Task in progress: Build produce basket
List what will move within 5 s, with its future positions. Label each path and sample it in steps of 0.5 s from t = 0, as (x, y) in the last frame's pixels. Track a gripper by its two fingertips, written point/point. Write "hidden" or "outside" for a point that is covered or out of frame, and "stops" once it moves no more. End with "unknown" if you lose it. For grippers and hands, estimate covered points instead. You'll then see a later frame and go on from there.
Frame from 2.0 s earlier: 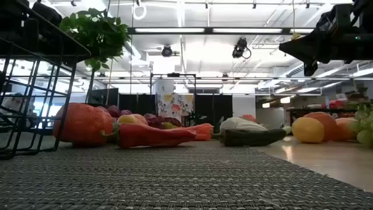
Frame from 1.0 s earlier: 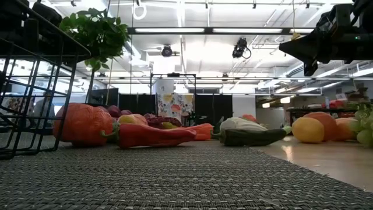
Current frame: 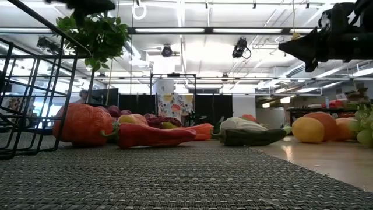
orange carrot: (192, 132) (192, 132) (192, 132) (192, 132) (192, 132) (192, 132) (192, 132) (192, 132) (192, 132) (192, 132) (180, 97)
robot's left gripper: (119, 3)/(120, 1) outside outside (114, 44)/(127, 31) (118, 87)/(136, 83) (130, 67)/(148, 56) (136, 26)/(149, 8) (127, 9)/outside (123, 9)/outside (110, 17)/outside (107, 8)/outside
robot's right gripper: (278, 47)/(278, 48) (276, 13)/(276, 13) (226, 14)/(226, 14) (199, 0)/(199, 1) (200, 7)/(200, 9) (204, 27)/(207, 42) (193, 77)/(196, 87) (199, 116)/(199, 119) (198, 123)/(198, 123) (202, 133)/(200, 134) (198, 115)/(199, 118)

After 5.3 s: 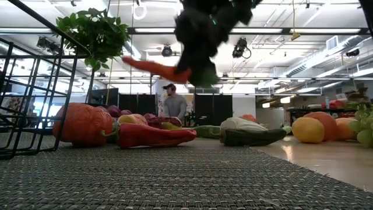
orange carrot: (170, 71) hidden hidden hidden hidden hidden hidden hidden (9, 65) (19, 120) (22, 138)
robot's left gripper: outside outside outside outside outside outside outside outside outside outside (141, 26)/outside
robot's right gripper: (174, 70)/(178, 77) outside/(147, 12) outside outside outside outside outside outside outside/(184, 7) outside/(209, 5) outside/(229, 12)

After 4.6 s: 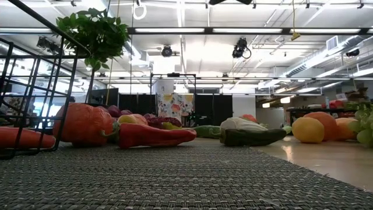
long red pepper: (152, 136) (152, 136) (152, 136) (152, 136) (145, 127) (151, 91) (160, 81) (166, 120) (168, 135) (168, 135) (169, 125)
robot's left gripper: outside (145, 42)/(144, 18) (167, 90)/(167, 75) (163, 132)/(169, 129) (159, 128)/(163, 126) (170, 46)/(172, 43) outside (145, 20)/(150, 6) (144, 109)/(162, 104) (166, 127)/(193, 119) (164, 141)/(185, 138)
robot's right gripper: outside/(213, 4) outside/(239, 15) outside outside outside/(324, 2) outside/(317, 9) outside/(310, 9) outside/(308, 10) outside outside outside

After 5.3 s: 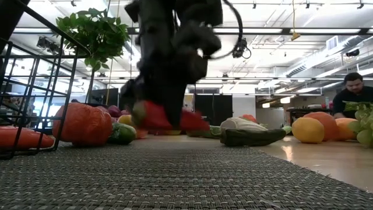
orange carrot: (22, 138) (22, 138) (22, 138) (21, 138) (17, 140) (13, 142) stops
long red pepper: (169, 118) hidden hidden hidden (27, 120) (29, 127) stops
long dark green pepper: (251, 137) (251, 137) (251, 137) (251, 137) (251, 137) (251, 137) (251, 137) (251, 137) (252, 137) (256, 136) (260, 135)
robot's left gripper: (169, 123)/(176, 119) outside outside outside outside outside outside outside outside outside outside
robot's right gripper: outside outside outside/(342, 2) outside/(286, 2) outside/(267, 13) (258, 31)/(253, 50) (270, 97)/(258, 104) (285, 127)/(269, 129) (272, 129)/(265, 131) (275, 138)/(274, 138) (267, 108)/(256, 117)

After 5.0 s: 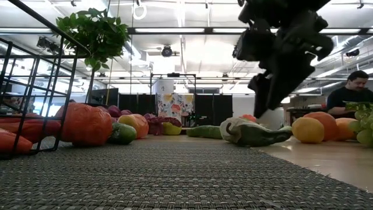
long dark green pepper: (260, 135) (271, 137) (280, 132) (230, 57) (228, 21) (235, 2) (235, 1) hidden hidden hidden hidden
robot's right gripper: (267, 108)/(256, 117) (293, 141)/(276, 142) (290, 141)/(284, 142) (226, 57)/(225, 62) outside outside outside outside/(204, 14) (260, 57)/(268, 77) (317, 75)/(328, 91) outside

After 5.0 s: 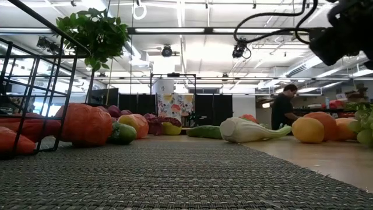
bunch of green grapes: (364, 125) (363, 126) (361, 127) (346, 130) (313, 102) (280, 63) (245, 16) (239, 11) (238, 8) stops
robot's right gripper: outside outside (372, 125)/outside (320, 122)/(354, 141) (308, 121)/(326, 134) (249, 45)/(254, 63) (233, 9)/(234, 26) (232, 0)/(231, 17) outside/(230, 13) outside/(231, 2) outside

